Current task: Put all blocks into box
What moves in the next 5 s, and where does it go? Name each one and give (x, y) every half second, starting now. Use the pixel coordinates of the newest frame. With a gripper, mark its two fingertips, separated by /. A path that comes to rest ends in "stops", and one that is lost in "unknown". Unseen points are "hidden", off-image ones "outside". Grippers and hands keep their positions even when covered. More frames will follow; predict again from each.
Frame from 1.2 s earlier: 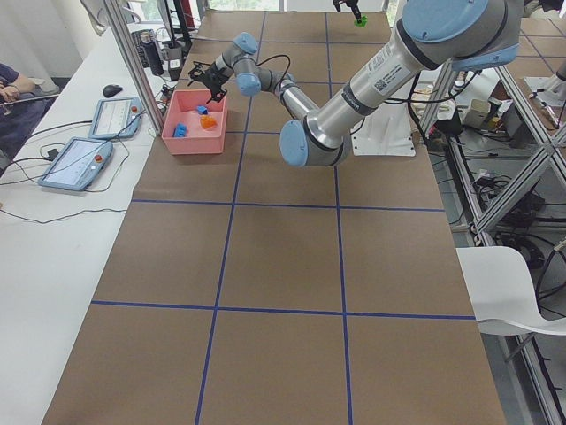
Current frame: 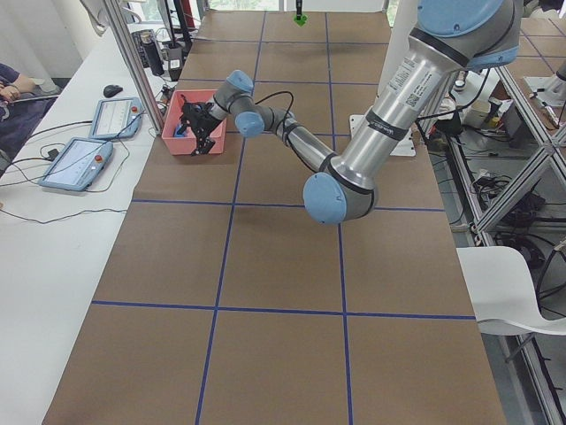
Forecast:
green block: (300, 19) (272, 7) (234, 13) (217, 39) (210, 72) (204, 106) (203, 116) stops
robot's left gripper: (191, 158)/(179, 138) (186, 196)/(178, 178) (191, 237)/(192, 220) (205, 267)/(212, 247) (217, 279)/(226, 257) (220, 281)/(229, 258) (223, 281)/(233, 257) (226, 289)/(238, 263) (244, 297)/(255, 269) (247, 302)/(257, 273) (250, 306)/(259, 277)
robot's right gripper: (297, 20)/(297, 16) (262, 6)/(261, 2) (230, 12)/(229, 7) (208, 36)/(208, 32) (194, 74)/(194, 70) (196, 92)/(196, 87) (198, 90)/(199, 79) (212, 60)/(211, 49) (236, 37)/(232, 25) (249, 31)/(246, 19) (258, 16)/(258, 8)

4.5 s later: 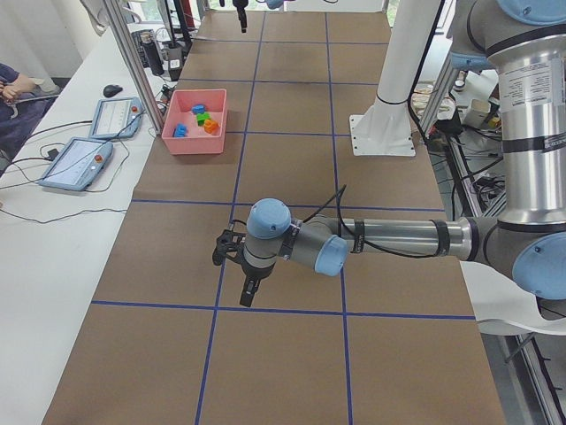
robot's left gripper: (247, 302)/(257, 273) (250, 306)/(259, 277) (246, 301)/(254, 271) (246, 302)/(254, 272) (243, 308)/(253, 278) (242, 311)/(252, 280) stops
robot's right gripper: (249, 31)/(246, 19) (259, 16)/(258, 8) (279, 12)/(278, 6) (288, 12)/(287, 6) (288, 12)/(287, 6) (288, 11)/(288, 5) (289, 5)/outside stops

